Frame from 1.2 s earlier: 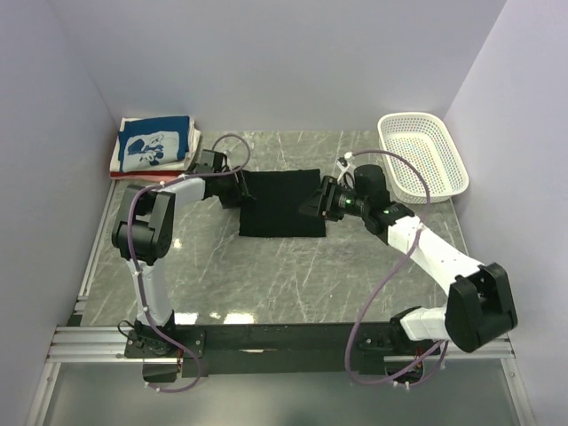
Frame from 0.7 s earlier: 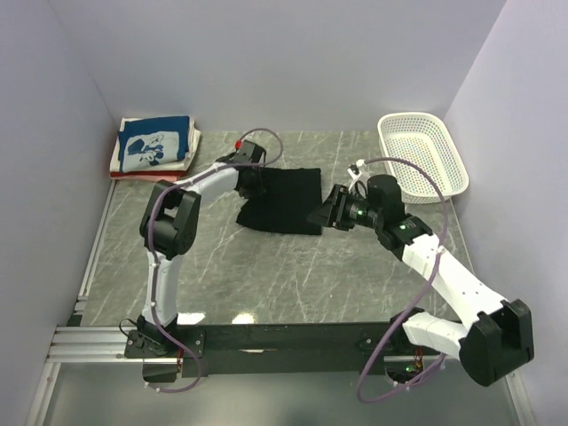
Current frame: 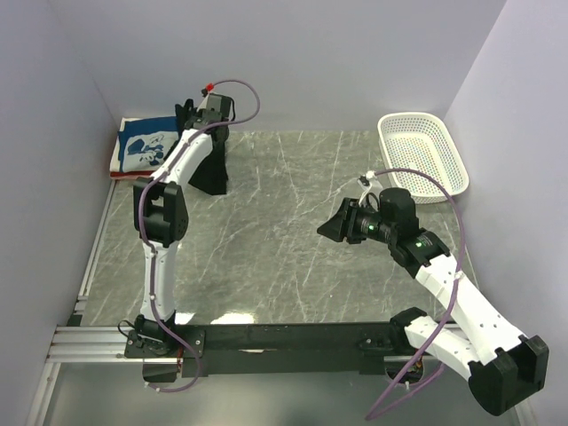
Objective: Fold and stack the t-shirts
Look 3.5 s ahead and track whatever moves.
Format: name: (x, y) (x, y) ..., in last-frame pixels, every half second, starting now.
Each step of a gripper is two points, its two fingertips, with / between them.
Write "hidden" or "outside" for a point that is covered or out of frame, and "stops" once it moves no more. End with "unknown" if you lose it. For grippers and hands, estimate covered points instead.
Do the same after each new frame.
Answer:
black folded t-shirt: (204, 158) (181, 144) (172, 138) (164, 134) (155, 141) (149, 145) stops
robot's left gripper: (184, 138)/(184, 138) (170, 113)/(171, 113) (166, 104)/(166, 104) (147, 103)/(147, 103) (113, 126)/(142, 122) (140, 122)/(169, 110) (235, 194)/(265, 191) (252, 234)/(281, 235)
robot's right gripper: (318, 229)/(328, 229) (319, 234)/(328, 234) (319, 233)/(328, 234) (317, 235)/(327, 236) (313, 238)/(325, 240) (311, 233)/(328, 235) (316, 229)/(335, 230) (328, 232)/(349, 235)

